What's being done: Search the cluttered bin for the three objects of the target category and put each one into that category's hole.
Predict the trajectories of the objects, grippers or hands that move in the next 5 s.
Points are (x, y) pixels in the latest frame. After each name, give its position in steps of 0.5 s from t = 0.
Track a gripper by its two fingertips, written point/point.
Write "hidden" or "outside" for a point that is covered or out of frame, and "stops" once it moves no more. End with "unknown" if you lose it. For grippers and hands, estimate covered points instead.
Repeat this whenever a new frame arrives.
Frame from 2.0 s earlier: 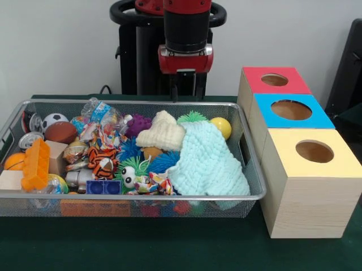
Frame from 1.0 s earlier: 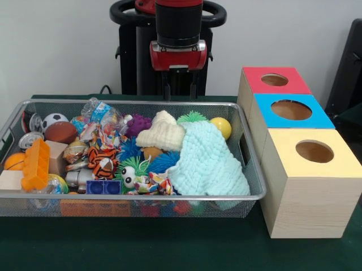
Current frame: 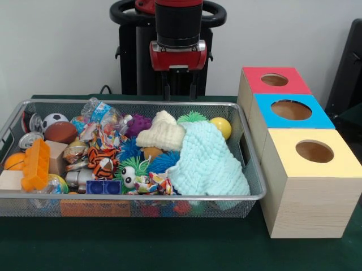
gripper: (188, 98)/(168, 99) (183, 115)/(161, 115) (173, 133)/(150, 134) (121, 118)/(98, 119) (88, 102)/(67, 102) (130, 109)/(111, 112) (135, 105)/(118, 108) (121, 92)/(104, 95) (138, 88)/(119, 91) (153, 102)/(134, 107) (141, 110)/(121, 114)

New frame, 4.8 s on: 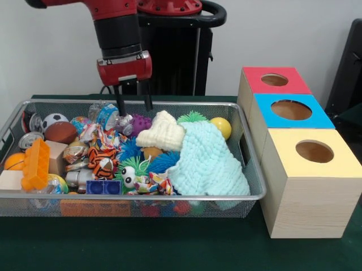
gripper: (145, 110)/(125, 115) (131, 105)/(110, 109) (110, 115)/(88, 119) (96, 133)/(75, 137) (99, 129)/(80, 134) (108, 109)/(90, 115) (115, 103)/(97, 109) (122, 104)/(104, 111) (148, 110)/(132, 118) (156, 111)/(142, 119) (135, 92)/(118, 99)

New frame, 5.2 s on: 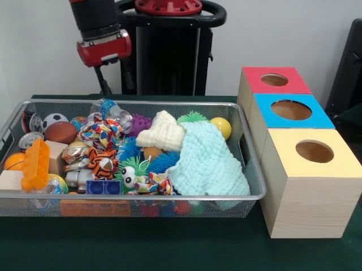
gripper: (128, 88)/(110, 94) (130, 87)/(112, 93) (140, 96)/(124, 103) (141, 101)/(125, 108) (138, 104)/(121, 111) (125, 109)/(108, 115) (128, 110)/(111, 117) (138, 119)/(123, 125) (136, 126)/(121, 132) (129, 129)/(127, 130) (130, 129)/(129, 129)

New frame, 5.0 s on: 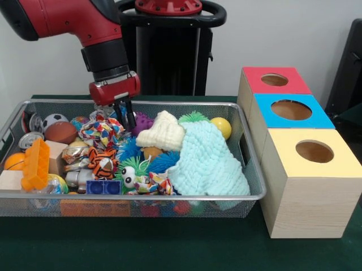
gripper: (130, 129)/(128, 129) (124, 120)/(124, 120) (117, 90)/(117, 90) (141, 91)/(141, 91) (147, 105)/(128, 112) (128, 104)/(109, 111) (105, 90)/(85, 95) (122, 105)/(106, 109) (144, 114)/(131, 119) (139, 118)/(126, 123) (129, 115)/(115, 120)

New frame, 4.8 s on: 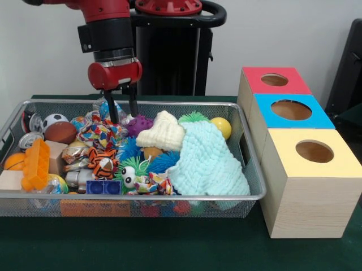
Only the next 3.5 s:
crushed plastic bottle with blue label: (112, 113) (112, 112) (110, 110) (106, 102) (98, 104) (93, 106) stops
crumpled multicolored paper: (101, 130) (101, 131) (103, 132) (106, 113) (123, 105) (132, 100) stops
gripper: (134, 117)/(120, 122) (125, 114)/(110, 119) (125, 118)/(111, 123) (130, 107)/(118, 113) (128, 92)/(118, 98) (133, 87)/(123, 93) (133, 84)/(122, 89) (142, 76)/(130, 83)

